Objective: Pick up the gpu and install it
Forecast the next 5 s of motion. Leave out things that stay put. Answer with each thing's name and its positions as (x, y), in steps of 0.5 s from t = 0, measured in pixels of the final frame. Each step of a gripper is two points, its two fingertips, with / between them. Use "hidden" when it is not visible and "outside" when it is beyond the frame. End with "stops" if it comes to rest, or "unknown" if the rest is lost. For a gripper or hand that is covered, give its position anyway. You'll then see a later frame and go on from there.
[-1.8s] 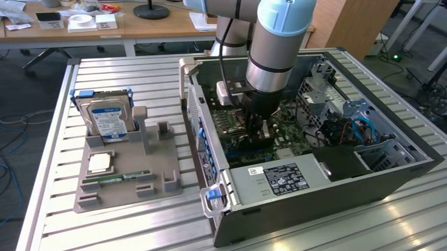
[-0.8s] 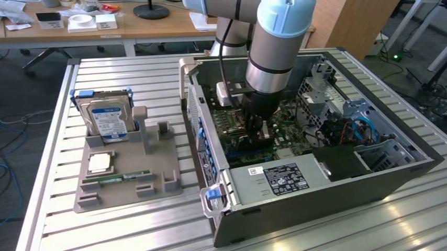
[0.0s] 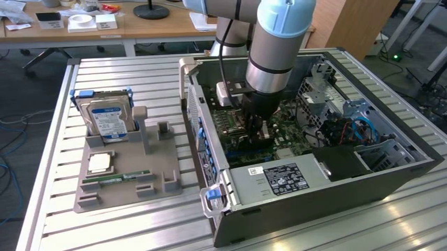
gripper: (247, 141)/(249, 146) (246, 139)/(249, 147) (247, 137)/(250, 145) (248, 133)/(251, 141) (250, 127)/(253, 135) (251, 121)/(255, 129) (253, 114)/(257, 123) (255, 108)/(259, 117) stops

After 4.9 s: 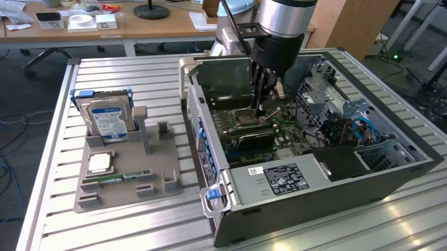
gripper: (255, 108)/(259, 116) (256, 111)/(258, 114) (257, 112)/(257, 112) (257, 112)/(257, 112) (256, 114)/(256, 114) (255, 117)/(255, 117) (254, 120)/(254, 120) (253, 122)/(253, 122) stops

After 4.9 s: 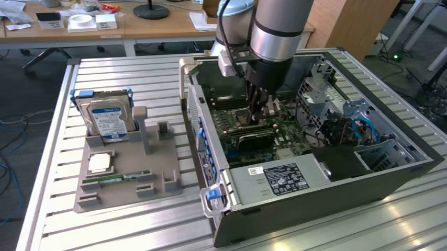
gripper: (252, 124)/(252, 124) (251, 126)/(251, 126) (250, 128)/(250, 128) (250, 129)/(250, 129) (250, 130)/(250, 131) stops

